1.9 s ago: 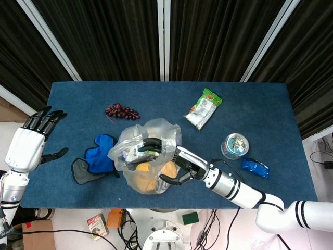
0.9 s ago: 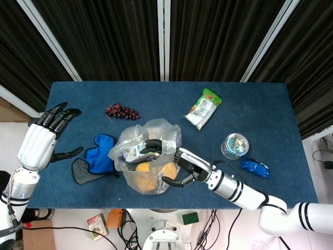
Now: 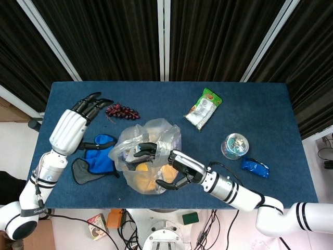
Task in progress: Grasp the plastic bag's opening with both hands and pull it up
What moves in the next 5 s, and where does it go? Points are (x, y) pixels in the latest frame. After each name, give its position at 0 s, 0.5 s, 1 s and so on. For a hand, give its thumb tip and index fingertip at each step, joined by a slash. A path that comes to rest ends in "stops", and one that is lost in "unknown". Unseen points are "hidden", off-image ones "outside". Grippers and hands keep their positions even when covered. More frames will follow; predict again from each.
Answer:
left robot hand: (115, 142)/(113, 102) (127, 141)/(127, 101) (134, 143)/(140, 102) (141, 143)/(147, 104) (146, 143)/(153, 106) (151, 142)/(159, 108) (154, 137)/(158, 100) (155, 131)/(158, 96) (154, 127)/(157, 91) stops
right robot hand: (156, 181)/(134, 156) (156, 180)/(134, 155) (155, 180)/(133, 155) (154, 179)/(133, 154) (154, 178)/(132, 153) (153, 178)/(132, 153) (153, 178)/(132, 153) (153, 177)/(132, 152) (153, 173)/(133, 148) (151, 169)/(132, 145) (146, 168)/(129, 145)

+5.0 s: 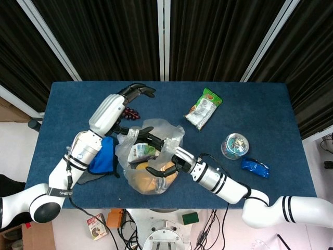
left robot hand: (153, 128)/(156, 91) (158, 130)/(160, 93) (157, 128)/(159, 91) (162, 130)/(164, 94) (160, 125)/(161, 86) (155, 121)/(153, 79) (148, 112)/(150, 78) (142, 106)/(147, 80) (141, 112)/(147, 89) (140, 121)/(146, 96) (128, 125)/(131, 88)
right robot hand: (146, 168)/(129, 145) (140, 170)/(123, 147) (141, 172)/(123, 147) (137, 170)/(119, 146) (135, 167)/(119, 148) (137, 171)/(120, 155) (139, 173)/(124, 163) (141, 175)/(126, 166) (140, 173)/(124, 164) (139, 168)/(123, 157) (141, 160)/(127, 146)

